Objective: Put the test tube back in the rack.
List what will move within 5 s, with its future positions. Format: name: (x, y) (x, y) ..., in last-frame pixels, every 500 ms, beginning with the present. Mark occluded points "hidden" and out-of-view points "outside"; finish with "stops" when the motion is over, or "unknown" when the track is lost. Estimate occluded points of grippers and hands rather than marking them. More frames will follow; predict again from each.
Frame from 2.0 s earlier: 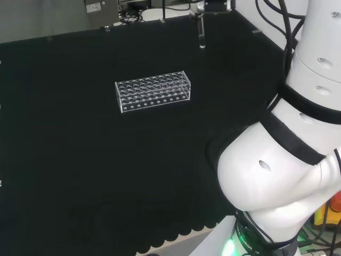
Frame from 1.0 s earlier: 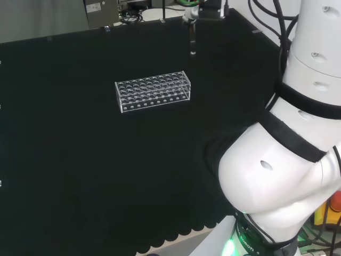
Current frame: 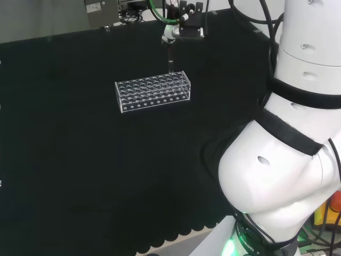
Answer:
clear glass test tube: (170, 57) (172, 62) (174, 65) (173, 68) (175, 68) stops
robot's hand: (171, 41) (172, 46) (174, 50) (173, 54) (174, 53) (176, 54) (175, 53) (173, 56) (175, 55) (174, 50) (176, 54)

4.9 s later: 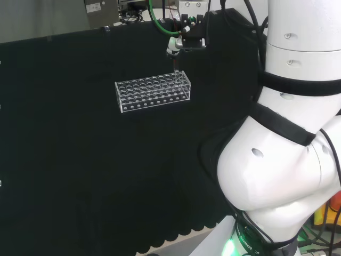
clear glass test tube: (176, 68) (176, 70) (176, 73) (177, 76) (177, 78) (177, 81) (177, 82) (178, 81) (178, 83) stops
robot's hand: (175, 53) (175, 56) (176, 58) (175, 62) (175, 64) (175, 66) (175, 70) (177, 67) (178, 70) (175, 76) (174, 78)

